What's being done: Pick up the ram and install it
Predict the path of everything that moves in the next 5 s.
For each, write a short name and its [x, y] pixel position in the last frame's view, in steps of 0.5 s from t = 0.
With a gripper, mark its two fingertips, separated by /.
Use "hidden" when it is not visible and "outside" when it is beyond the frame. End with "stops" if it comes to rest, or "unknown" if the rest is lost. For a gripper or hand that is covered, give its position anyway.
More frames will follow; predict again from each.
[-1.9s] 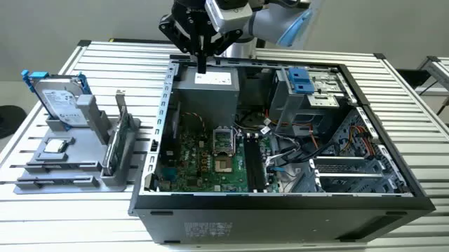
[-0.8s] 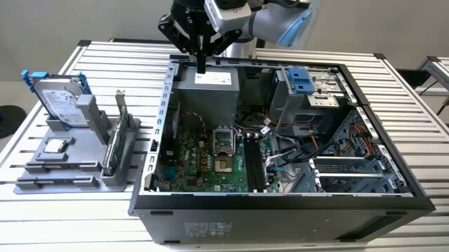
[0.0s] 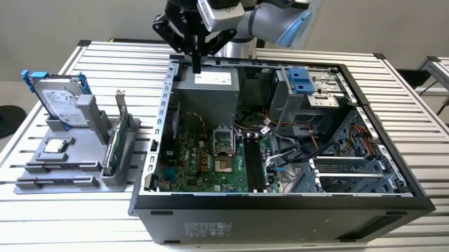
gripper: [197, 71]/[197, 71] [194, 71]/[194, 71] [194, 71]/[194, 71] [192, 71]/[192, 71] [190, 71]/[190, 71] [188, 71]/[188, 71] [186, 71]/[186, 71] [183, 71]/[183, 71] [180, 71]/[180, 71] [177, 71]/[177, 71] [174, 71]/[174, 71]

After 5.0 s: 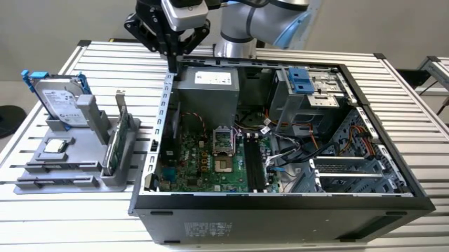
gripper: [174, 71]/[174, 71] [171, 71]/[171, 71] [167, 71]/[167, 71] [164, 71]/[164, 71] [158, 71]/[158, 71] [153, 71]/[153, 71] [147, 71]/[147, 71] [140, 72]/[140, 72] [134, 72]/[134, 72] [128, 72]/[128, 72] [123, 72]/[123, 72]

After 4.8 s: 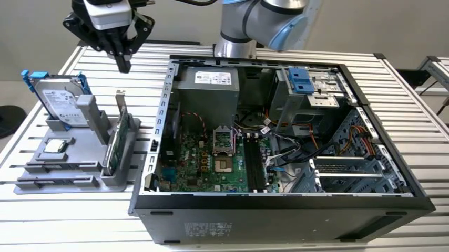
gripper: [125, 72]/[125, 72] [119, 72]/[119, 72] [113, 72]/[113, 72] [107, 72]/[107, 72] [101, 72]/[101, 72] [96, 72]/[96, 72] [90, 72]/[90, 72] [84, 72]/[84, 72] [78, 72]/[78, 72] [73, 72]/[73, 72] [67, 72]/[67, 72]

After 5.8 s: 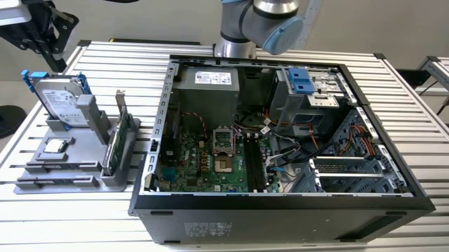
gripper: [59, 72]/[59, 72] [54, 72]/[54, 72] [49, 72]/[49, 72] [43, 72]/[43, 72] [37, 72]/[37, 72] [32, 72]/[32, 72] [27, 72]/[27, 72] stops

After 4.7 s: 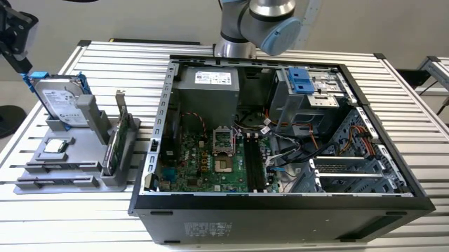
gripper: [25, 74]/[25, 74] [25, 74]/[25, 74] [24, 75]/[24, 75] [24, 75]/[24, 75] [24, 76]/[24, 76] [23, 76]/[23, 76] [23, 77]/[23, 77] [23, 77]/[23, 77] [22, 78]/[22, 78] [20, 81]/[20, 81] [18, 83]/[18, 83]

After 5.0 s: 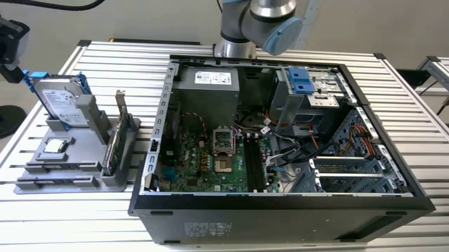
gripper: [18, 83]/[18, 83] [16, 86]/[16, 86] [13, 89]/[13, 89] [11, 92]/[11, 92] [8, 95]/[8, 95] [6, 98]/[6, 98] [3, 101]/[3, 101] [1, 105]/[1, 105] outside outside outside

